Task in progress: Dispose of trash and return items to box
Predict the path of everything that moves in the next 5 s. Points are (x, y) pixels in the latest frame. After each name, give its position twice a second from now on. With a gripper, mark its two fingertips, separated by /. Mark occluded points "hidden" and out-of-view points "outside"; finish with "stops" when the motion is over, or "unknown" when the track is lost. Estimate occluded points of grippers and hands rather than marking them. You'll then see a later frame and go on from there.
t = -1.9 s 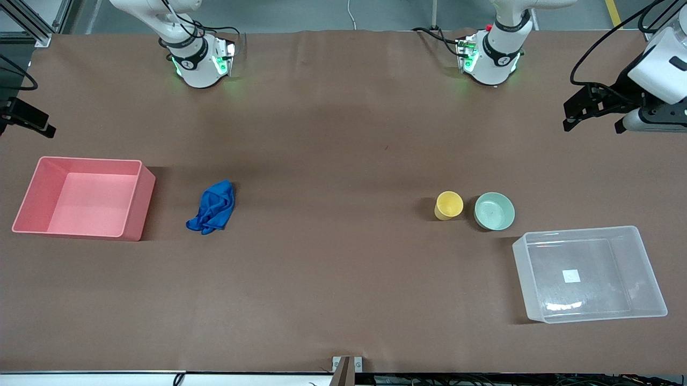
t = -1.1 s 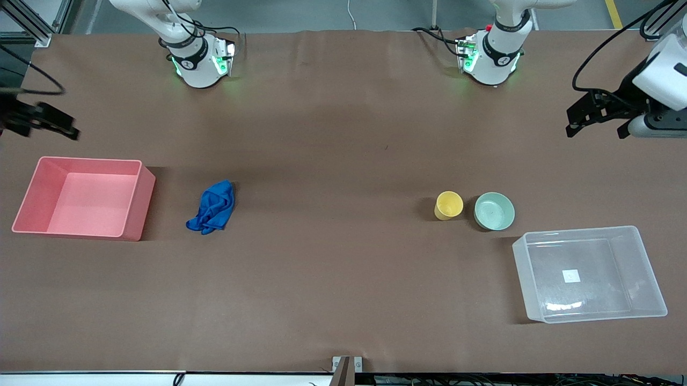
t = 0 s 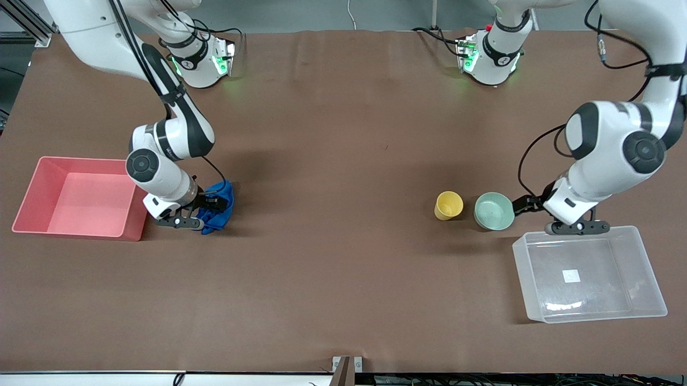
crumpled blue cloth: (214, 208) (212, 208) (205, 203) (150, 180) (84, 171) (77, 177) (92, 185) (108, 194) (114, 197) stops
pale green bowl: (494, 211) (494, 211) (494, 211) (492, 212) (497, 216) (519, 231) (546, 251) (573, 270) (576, 278) (565, 280) (564, 281)
robot's left gripper: (517, 213)/(549, 213) (504, 216)/(532, 214) (497, 218)/(522, 216) (499, 218)/(510, 217) (511, 220)/(512, 220) (539, 228)/(540, 228) (586, 256)/(587, 256) (603, 276)/(605, 276) (589, 282)/(590, 282) (579, 284)/(587, 284) (584, 279)/(614, 283)
robot's right gripper: (194, 209)/(221, 210) (206, 213)/(219, 214) (206, 209)/(210, 210) (152, 184)/(158, 184) (71, 172)/(76, 172) (85, 194)/(89, 194) (101, 198)/(113, 197) (58, 183)/(92, 182) (36, 150)/(76, 155) outside/(32, 128) outside/(42, 129)

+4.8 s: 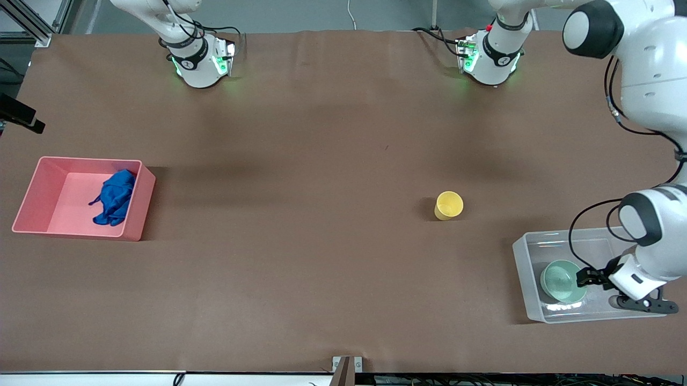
yellow cup: (449, 205) (449, 205) (449, 205) (449, 205) (449, 205) (449, 205) (475, 218) (513, 237) (567, 266) (583, 273) (581, 277)
robot's left gripper: (579, 285)/(602, 287) (582, 263)/(614, 268) (548, 214)/(579, 220) (479, 197)/(507, 201) (451, 202)/(474, 206) (452, 208)/(460, 209) (465, 218)/(467, 218) (524, 242)/(525, 242) (588, 275)/(589, 275) stops

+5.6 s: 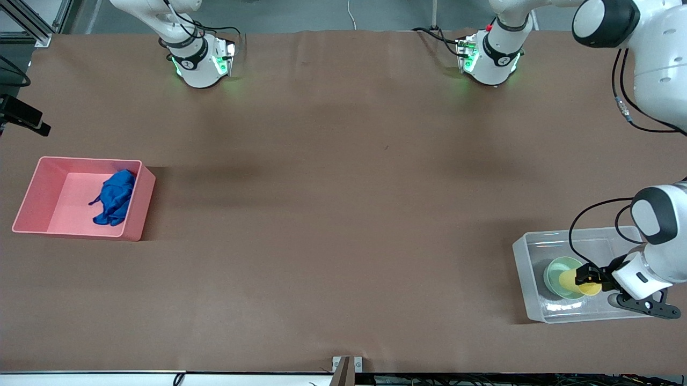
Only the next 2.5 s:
robot's left gripper: (578, 282)/(602, 287) (579, 258)/(616, 267) (567, 204)/(608, 213) (576, 185)/(621, 193) (577, 185)/(622, 192) (582, 185)/(628, 193)

